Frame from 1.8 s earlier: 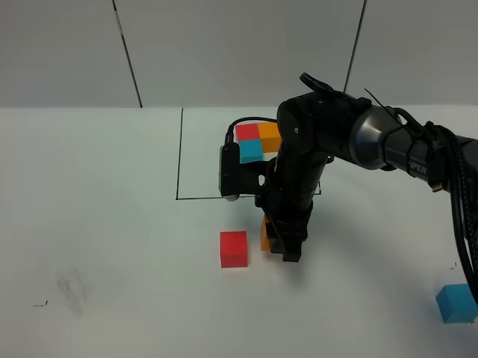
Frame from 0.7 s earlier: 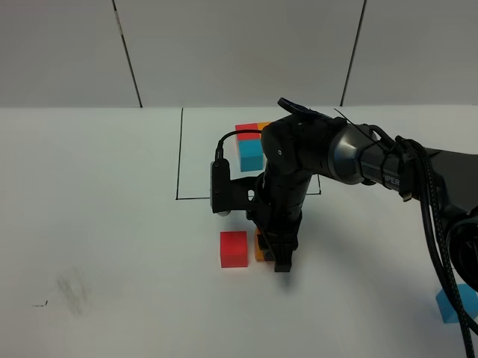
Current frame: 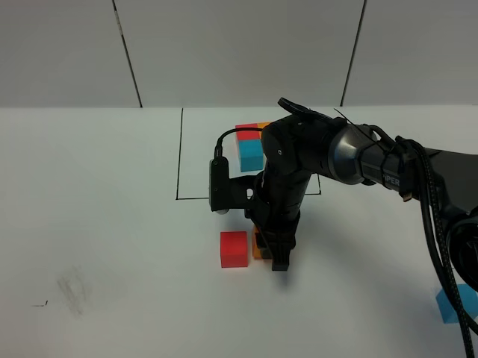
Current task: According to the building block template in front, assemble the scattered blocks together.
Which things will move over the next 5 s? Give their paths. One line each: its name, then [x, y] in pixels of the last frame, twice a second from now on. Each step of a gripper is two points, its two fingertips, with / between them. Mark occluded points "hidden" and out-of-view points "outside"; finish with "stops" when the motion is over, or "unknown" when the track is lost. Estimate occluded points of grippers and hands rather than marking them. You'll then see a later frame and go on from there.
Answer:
black robot gripper: [267, 258]/[265, 233] [265, 261]/[264, 235] [263, 264]/[263, 238] [261, 266]/[261, 239] [257, 265]/[258, 238] [254, 276]/[257, 227] [263, 270]/[266, 213] [297, 231]/[300, 177] [352, 172]/[358, 127] [395, 128]/[404, 91] [447, 171]/[453, 133]

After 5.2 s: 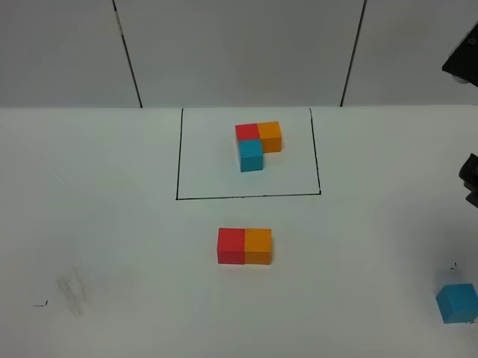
black robot gripper: [475, 201]/[477, 164] outside outside outside outside outside outside outside [473, 322]/[467, 261] [474, 327]/[467, 265] [470, 336]/[460, 273]

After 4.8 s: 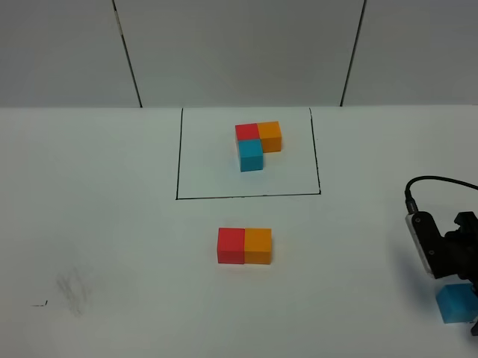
blue block: [457, 303] [457, 303] [457, 303] [459, 309] [443, 291] [428, 274] [395, 279] [343, 307] [320, 318] [303, 293] [266, 298]
black robot gripper: [473, 333]/[463, 270] [466, 341]/[455, 278] [463, 342]/[453, 280] [460, 329]/[453, 301] [441, 311]/[443, 284] [422, 292]/[433, 267] [384, 294]/[405, 272] [326, 318]/[357, 300] [304, 331]/[335, 311] [285, 303]/[320, 289] [247, 307]/[284, 293]

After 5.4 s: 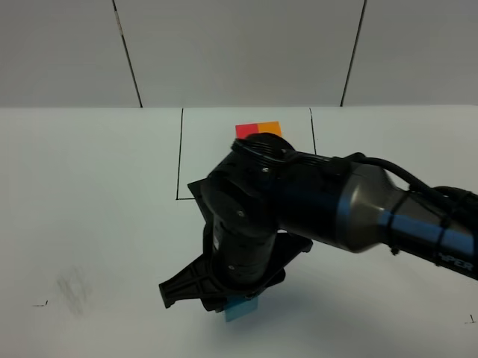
blue block: [240, 301] [226, 294] [212, 288] [215, 279] [229, 274] [226, 282] [226, 285] [226, 289] [218, 279] [219, 268] [225, 265]
black robot gripper: [220, 310]/[258, 297] [206, 304]/[244, 291] [193, 298]/[230, 284] [197, 289]/[233, 276] [211, 282]/[247, 271] [208, 289]/[244, 280] [208, 292]/[244, 285] [208, 295]/[244, 291] [200, 284]/[236, 284] [201, 273]/[237, 274] [207, 269]/[242, 270]

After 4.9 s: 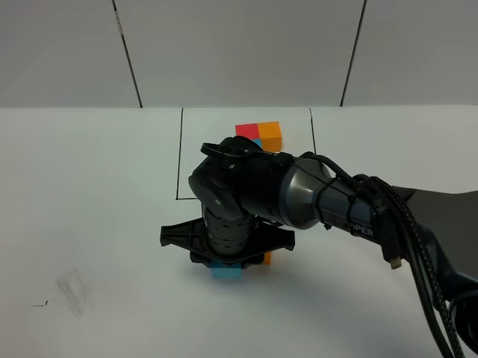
blue block: [226, 263] [222, 271] [220, 277] [225, 277] [228, 274] stops
black robot gripper: [208, 266]/[244, 268] [204, 275]/[240, 276] [202, 281]/[238, 281] [207, 281]/[242, 281] [210, 279]/[245, 279] [210, 277]/[245, 277] stops

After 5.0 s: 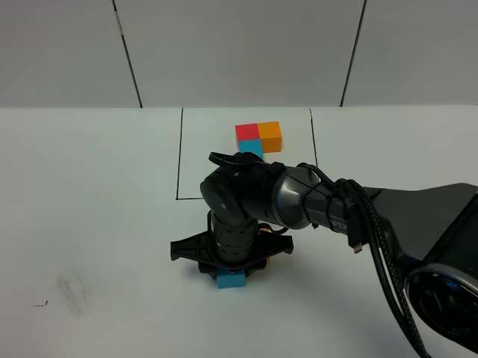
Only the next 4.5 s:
blue block: [231, 271] [221, 274] [225, 274] [226, 274] [228, 273] stops
black robot gripper: [214, 278]/[249, 275] [204, 283]/[239, 278] [208, 282]/[242, 278] [209, 282]/[243, 278] [211, 281]/[246, 278] [213, 282]/[248, 277] [188, 290]/[248, 279] [191, 295]/[260, 281] [214, 293]/[285, 275] [209, 280]/[284, 263]

